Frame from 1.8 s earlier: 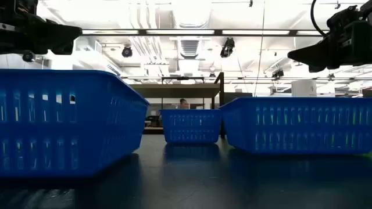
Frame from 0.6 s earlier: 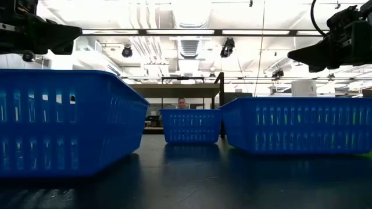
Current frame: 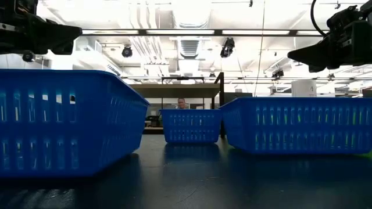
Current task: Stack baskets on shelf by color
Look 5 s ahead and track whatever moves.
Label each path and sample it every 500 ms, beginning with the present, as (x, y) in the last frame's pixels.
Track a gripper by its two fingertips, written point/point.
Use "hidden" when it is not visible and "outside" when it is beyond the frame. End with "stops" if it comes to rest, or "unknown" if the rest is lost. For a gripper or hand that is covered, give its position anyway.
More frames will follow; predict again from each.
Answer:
left gripper: (82, 30)/(81, 33) (82, 30)/(81, 33) (77, 34)/(78, 35) (72, 37)/(75, 37) (67, 41)/(71, 38) (67, 33)/(70, 32) (60, 25)/(65, 23) stops
right gripper: (288, 54)/(288, 57) (288, 54)/(288, 57) (290, 40)/(290, 43) (292, 26)/(291, 29) (294, 12)/(292, 16) (284, 12)/(282, 16) (264, 10)/(263, 14) (235, 7)/(234, 11) (214, 15)/(214, 18) (202, 40)/(200, 39) (197, 78)/(193, 75)

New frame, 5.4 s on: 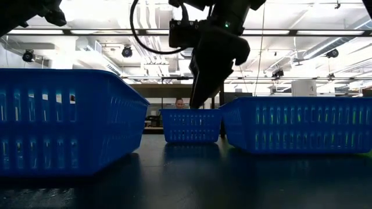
small blue slotted basket: (192, 126) (189, 105) (186, 84) (181, 71) (171, 70) (162, 69) (161, 73) (162, 74) (162, 74) (156, 74) (142, 75)
right gripper: (195, 110)/(190, 107) (194, 93)/(190, 90) (193, 76)/(190, 74) (188, 67)/(185, 65) (175, 69)/(173, 67) (163, 71)/(162, 69) (161, 73)/(160, 72) (175, 70)/(174, 68) (192, 66)/(191, 64) (182, 77)/(181, 75) (168, 76)/(166, 75)

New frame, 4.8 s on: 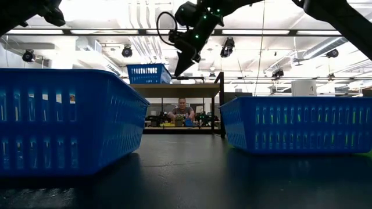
small blue slotted basket: (149, 74) (131, 75) (125, 75) (122, 75) stops
left gripper: (60, 26)/(65, 23) (60, 28)/(64, 26) (60, 29)/(64, 27) (61, 30)/(65, 29) (64, 33)/(67, 31) (90, 25)/(94, 22) (133, 10)/(136, 7) (99, 29)/(110, 26) (55, 81)/(62, 80) (36, 70)/(58, 86) (38, 96)/(65, 102)
right gripper: (176, 77)/(174, 75) (156, 76)/(155, 74) (150, 79)/(148, 76) (153, 76)/(151, 73) (162, 69)/(159, 67) (183, 49)/(181, 46) (213, 19)/(212, 16) (239, 16)/(238, 13) (249, 30)/(246, 27) stops

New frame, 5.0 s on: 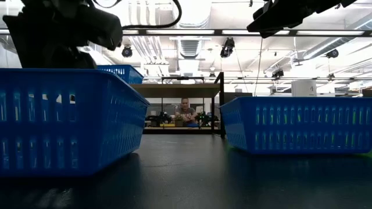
white bin with handle holes: hidden hidden hidden (103, 64) (132, 55) (162, 47) (170, 51) (163, 64) (159, 69) stops
left gripper: (38, 96)/(65, 102) (55, 103)/(64, 104) (69, 59)/(75, 59) (90, 25)/(95, 25) (121, 26)/(125, 25) (152, 26)/(155, 25) (161, 36)/(164, 35) (157, 51)/(159, 50) (153, 58)/(155, 57) (153, 58)/(156, 57) (153, 56)/(156, 55)
right gripper: (249, 31)/(246, 28) (249, 32)/(246, 28) (250, 33)/(248, 30) (253, 34)/(251, 31) (259, 34)/(257, 31) (265, 34)/(263, 30) (268, 34)/(266, 31) stops

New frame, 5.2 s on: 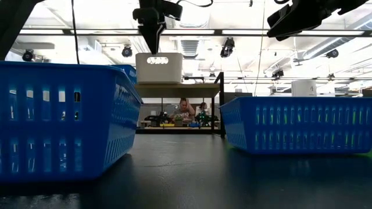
left gripper: (153, 55)/(156, 53) (156, 34)/(158, 33) (158, 33)/(160, 32) (159, 46)/(161, 44) (160, 58)/(162, 56) (160, 47)/(162, 45) (150, 34)/(153, 32) (125, 41)/(129, 39) (105, 51)/(109, 48) (105, 64)/(110, 62) outside
right gripper: (269, 37)/(267, 34) (269, 36)/(267, 33) (268, 36)/(266, 34) (268, 38)/(266, 35) (268, 40)/(265, 37) (267, 42)/(265, 39) (264, 47)/(262, 44) (257, 59)/(254, 56) (250, 68)/(247, 65) (250, 77)/(246, 74) (254, 97)/(250, 95)

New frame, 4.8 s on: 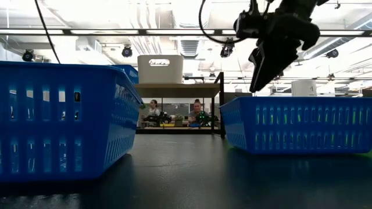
small green slotted basket: (257, 128) (257, 128) (257, 128) (257, 128) (256, 123) (249, 99) (233, 55) (213, 32) (210, 44) (211, 56) (205, 66)
right gripper: (253, 92)/(250, 90) (256, 105)/(251, 102) (254, 118)/(247, 113) (252, 127)/(247, 123) (251, 122)/(247, 119) (241, 92)/(238, 90) (222, 47)/(220, 44) (203, 22)/(201, 20) (201, 40)/(199, 38) (202, 52)/(200, 51) (196, 64)/(194, 62)

